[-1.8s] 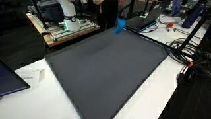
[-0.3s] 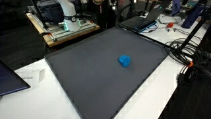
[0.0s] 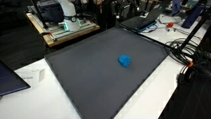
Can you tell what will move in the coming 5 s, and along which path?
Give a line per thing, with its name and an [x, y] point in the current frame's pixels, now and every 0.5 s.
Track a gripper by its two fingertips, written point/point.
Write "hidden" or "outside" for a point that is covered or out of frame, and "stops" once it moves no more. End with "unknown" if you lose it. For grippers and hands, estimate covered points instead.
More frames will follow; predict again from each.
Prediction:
gripper: [122, 22]/[137, 17] [119, 31]/[134, 26] [117, 38]/[131, 35] [117, 41]/[130, 39] [119, 41]/[132, 40] [123, 41]/[135, 41] [128, 40]/[139, 43] [131, 43]/[142, 46] [133, 47]/[143, 50] [131, 49]/[141, 52] [129, 49]/[141, 51]

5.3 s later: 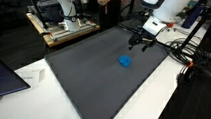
gripper: [130, 49]/[142, 51] [128, 50]/[141, 50] [125, 51]/[139, 51] [122, 55]/[136, 53] [118, 59]/[132, 55] [117, 65]/[130, 59] [119, 71]/[131, 64] [117, 68]/[129, 60] [116, 62]/[127, 54] [113, 59]/[123, 51] [108, 56]/[116, 47]

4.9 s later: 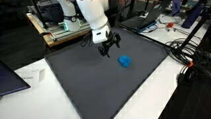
gripper: [109, 57]/[118, 48] [108, 51]/[116, 42] [111, 47]/[119, 40] [110, 46]/[119, 41] [112, 46]/[121, 41] [115, 45]/[123, 41] [115, 48]/[123, 43] [121, 49]/[128, 45] [123, 50]/[131, 46] [121, 54]/[129, 50] [121, 57]/[129, 52]

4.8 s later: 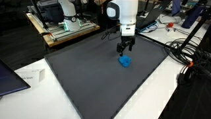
crumpled blue cloth: [125, 61] [125, 61] [125, 61] [125, 61] [126, 61] [129, 52] [126, 34] [122, 16] [124, 2] hidden hidden
gripper: [122, 56]/[130, 51] [120, 59]/[128, 54] [120, 62]/[128, 57] [122, 63]/[128, 59] [124, 61]/[126, 60] [129, 52]/[130, 51] [124, 33]/[125, 33] [119, 12]/[119, 12] outside outside outside

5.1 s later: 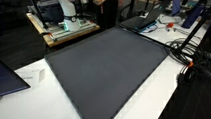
gripper: outside outside outside outside outside outside [120, 5]/outside [116, 23]/[126, 18] [112, 32]/[122, 29] [113, 31]/[122, 29] [115, 31]/[124, 29]

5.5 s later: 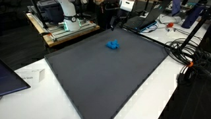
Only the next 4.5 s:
gripper: [112, 30]/[120, 28] [116, 34]/[123, 32] [118, 37]/[124, 36] [120, 38]/[125, 37] [122, 38]/[127, 39] [123, 35]/[128, 37] [121, 35]/[126, 37] [118, 34]/[122, 35] [114, 34]/[119, 34] [112, 34]/[116, 33]

